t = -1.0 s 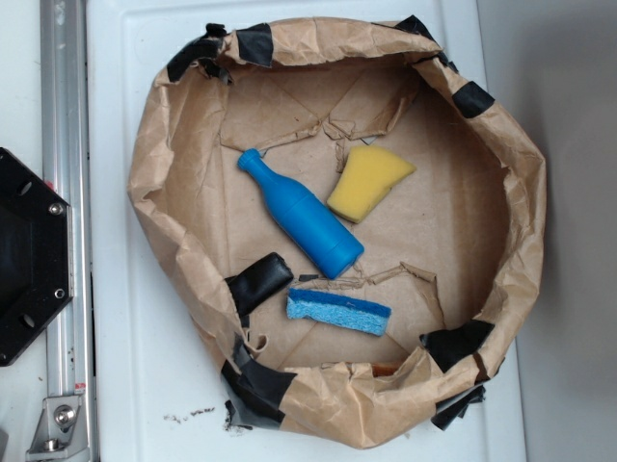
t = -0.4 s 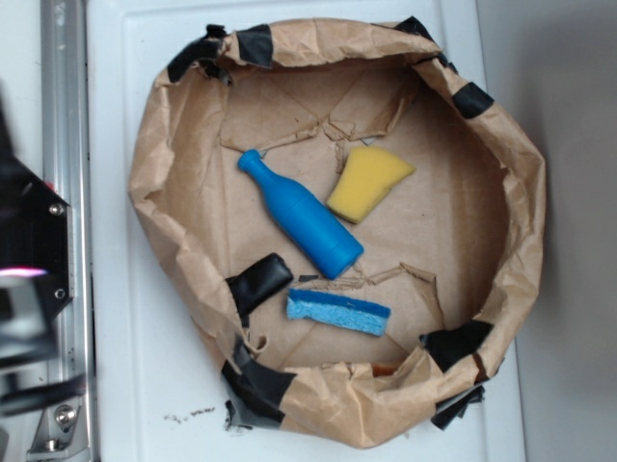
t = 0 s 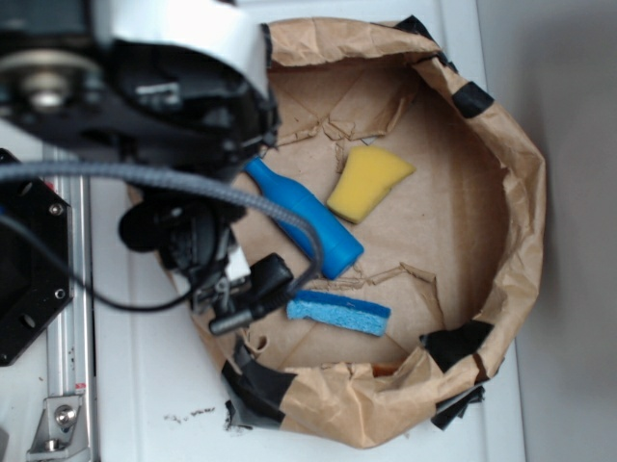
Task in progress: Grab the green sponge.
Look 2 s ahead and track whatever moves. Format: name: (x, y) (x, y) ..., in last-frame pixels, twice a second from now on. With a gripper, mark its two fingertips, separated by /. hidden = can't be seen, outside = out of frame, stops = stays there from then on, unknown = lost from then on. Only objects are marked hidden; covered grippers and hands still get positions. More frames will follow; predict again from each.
black robot gripper: (231, 217)/(208, 154) (243, 216)/(215, 156) (328, 218)/(287, 164) (375, 216)/(330, 163) (376, 211)/(335, 156)

